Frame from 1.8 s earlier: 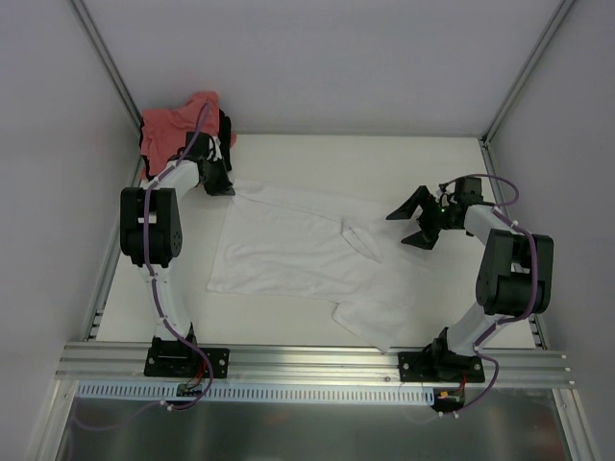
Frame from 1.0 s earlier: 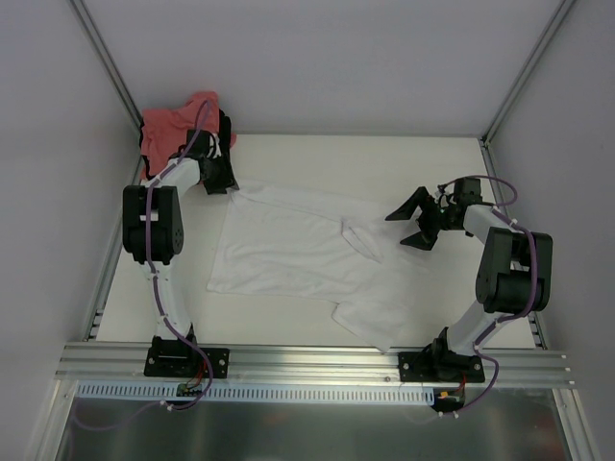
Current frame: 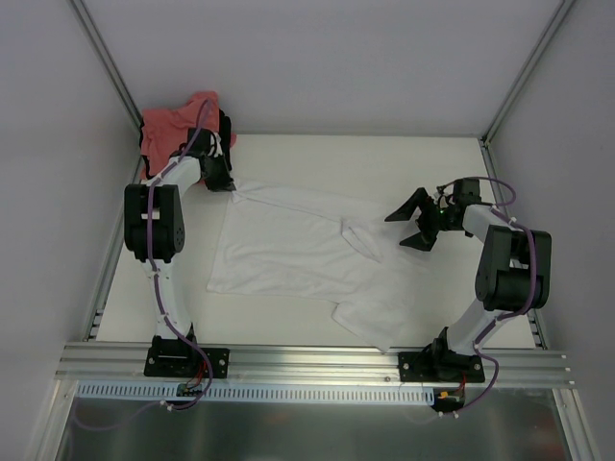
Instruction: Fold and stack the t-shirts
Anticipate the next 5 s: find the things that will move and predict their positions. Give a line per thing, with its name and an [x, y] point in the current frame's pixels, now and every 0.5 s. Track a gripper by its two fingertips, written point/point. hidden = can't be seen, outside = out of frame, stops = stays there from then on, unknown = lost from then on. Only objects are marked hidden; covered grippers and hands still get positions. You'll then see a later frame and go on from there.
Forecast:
robot's left gripper: [233, 189]/[235, 188] [233, 181]/[235, 181] [234, 182]/[235, 182] [234, 187]/[235, 186] [234, 221]/[248, 218] [202, 206]/[234, 199] [218, 213]/[250, 209] [221, 218]/[252, 213] [220, 218]/[252, 214] [220, 221]/[251, 216] [219, 223]/[251, 219]
robot's right gripper: [387, 219]/[401, 242] [387, 219]/[401, 241] [387, 219]/[401, 241] [387, 219]/[401, 241] [386, 218]/[399, 240] [385, 216]/[398, 238] [380, 242]/[391, 259] [375, 255]/[378, 259] [364, 252]/[375, 266] [362, 200]/[378, 220] [343, 215]/[360, 235]

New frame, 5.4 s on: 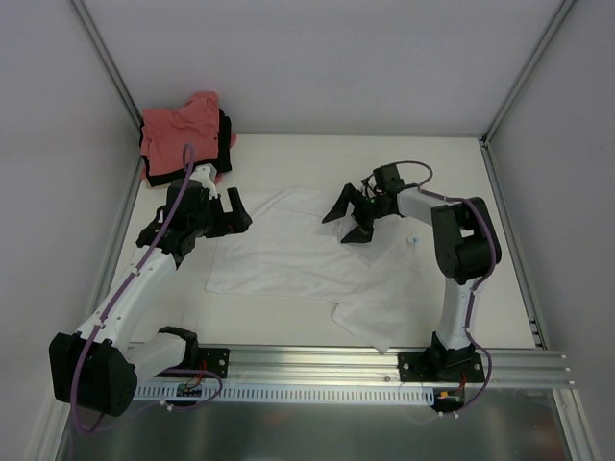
robot's left gripper: [219, 223]/[251, 219] [224, 227]/[254, 222] [233, 234]/[260, 227] [233, 215]/[257, 208] [228, 220]/[251, 215] [240, 221]/[241, 221] [238, 193]/[239, 192] [225, 194]/[226, 194] [219, 219]/[220, 218] [220, 209]/[221, 208] [219, 196]/[220, 196]
robot's right gripper: [324, 222]/[342, 240] [315, 226]/[334, 243] [324, 230]/[344, 247] [327, 232]/[346, 248] [327, 232]/[346, 248] [329, 234]/[348, 250] [329, 235]/[349, 251] [332, 235]/[352, 251] stops

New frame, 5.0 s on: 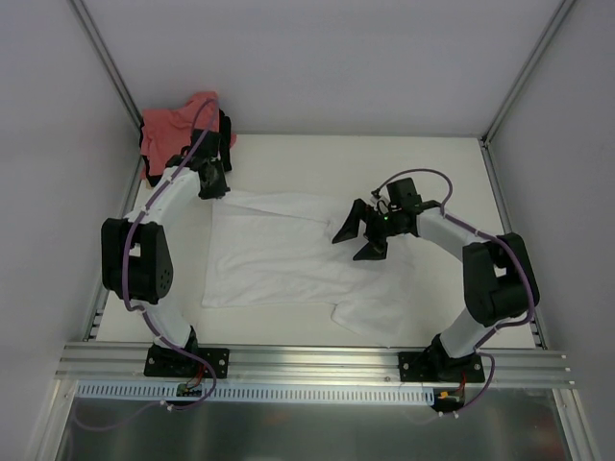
white t-shirt: [314, 258] [316, 260] [316, 261] [316, 261] [316, 258] [318, 247] [324, 225] [321, 204] [322, 210] [323, 215] [323, 216]
robot's left gripper: [219, 196]/[220, 195] [219, 218]/[220, 218] [194, 239]/[225, 231] [214, 262]/[243, 252] [220, 281]/[249, 268] [229, 251]/[256, 238] [239, 218]/[266, 206] [243, 208]/[269, 198] [239, 246]/[266, 236] [230, 240]/[258, 231] [218, 249]/[247, 243]
robot's right gripper: [334, 241]/[354, 257] [330, 228]/[350, 243] [340, 240]/[363, 253] [365, 283]/[390, 295] [354, 275]/[378, 290] [355, 263]/[375, 282] [358, 230]/[375, 251] [364, 206]/[380, 226] [374, 238]/[394, 257] [385, 249]/[407, 265] [390, 272]/[409, 289]

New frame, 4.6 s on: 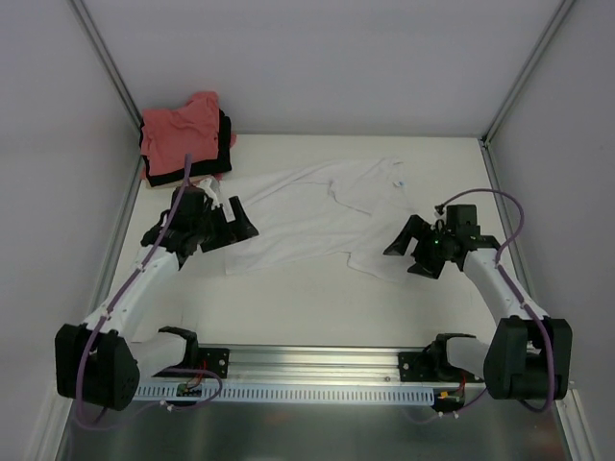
white t-shirt: [323, 216] [323, 216] [323, 216] [323, 216] [323, 216] [321, 213] [318, 207] [316, 200] stops
robot's left gripper: [229, 240]/[257, 232] [218, 251]/[247, 244] [215, 260]/[245, 250] [219, 278]/[248, 267] [234, 269]/[238, 267] [233, 266]/[234, 266] [234, 236]/[235, 236] [228, 216]/[229, 216] [211, 209]/[238, 198] [198, 200]/[227, 187] [216, 216]/[245, 205]
robot's right gripper: [386, 252]/[409, 269] [390, 271]/[408, 288] [397, 279]/[397, 279] [400, 273]/[400, 273] [402, 274]/[402, 274] [403, 270]/[403, 270] [406, 203]/[406, 203] [393, 177]/[393, 177] [379, 153]/[390, 176] [383, 152]/[396, 175] [348, 183]/[362, 204]

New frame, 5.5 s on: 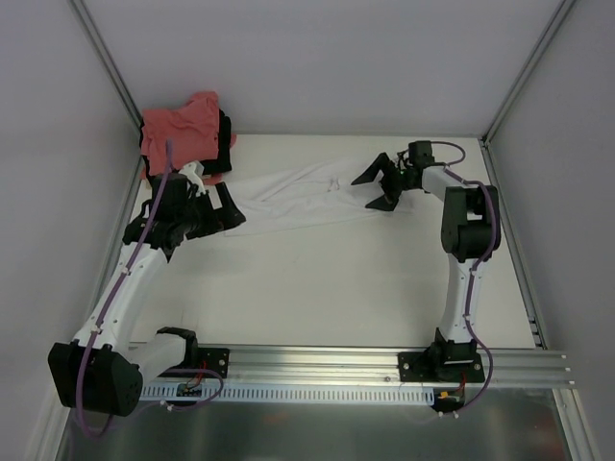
white t-shirt: [319, 196] [342, 178] [347, 179] [347, 179] [347, 180] [348, 186] [347, 207] [355, 236] [351, 245] [345, 246] [345, 246]
robot's left gripper: [214, 226]/[244, 217] [212, 233]/[243, 227] [229, 214]/[261, 220] [263, 199]/[286, 221] [278, 195]/[298, 218] [288, 215]/[308, 234] [294, 249]/[317, 260] [336, 302]/[359, 317] [307, 291]/[336, 308] [297, 254]/[328, 271] [285, 263]/[316, 279]
robot's right gripper: [354, 185]/[367, 206] [383, 149]/[393, 170] [402, 137]/[412, 160] [382, 235]/[398, 252] [383, 257]/[401, 270] [386, 262]/[404, 274] [387, 267]/[405, 277] [388, 274]/[407, 283] [388, 282]/[410, 294] [379, 258]/[399, 273] [343, 222]/[353, 229]

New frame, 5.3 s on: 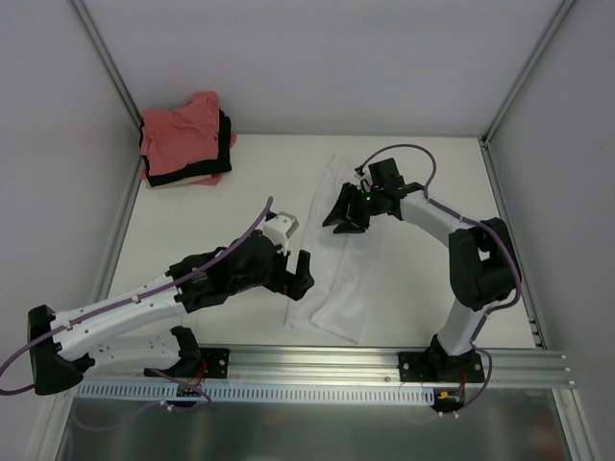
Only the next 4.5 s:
robot's left gripper: [282, 265]/[313, 281] [280, 266]/[311, 282] [276, 267]/[307, 283] [271, 267]/[302, 282] [266, 270]/[298, 286] [266, 270]/[297, 286] [266, 270]/[297, 286] [267, 277]/[297, 293] [280, 311]/[306, 328] [286, 317]/[310, 334]
robot's right gripper: [324, 224]/[334, 230] [321, 237]/[330, 242] [321, 238]/[327, 242] [323, 237]/[324, 238] [329, 240]/[329, 240] [342, 232]/[342, 232] [348, 238]/[349, 238] [353, 229]/[374, 238] [372, 284]/[394, 292] [371, 293]/[393, 303]

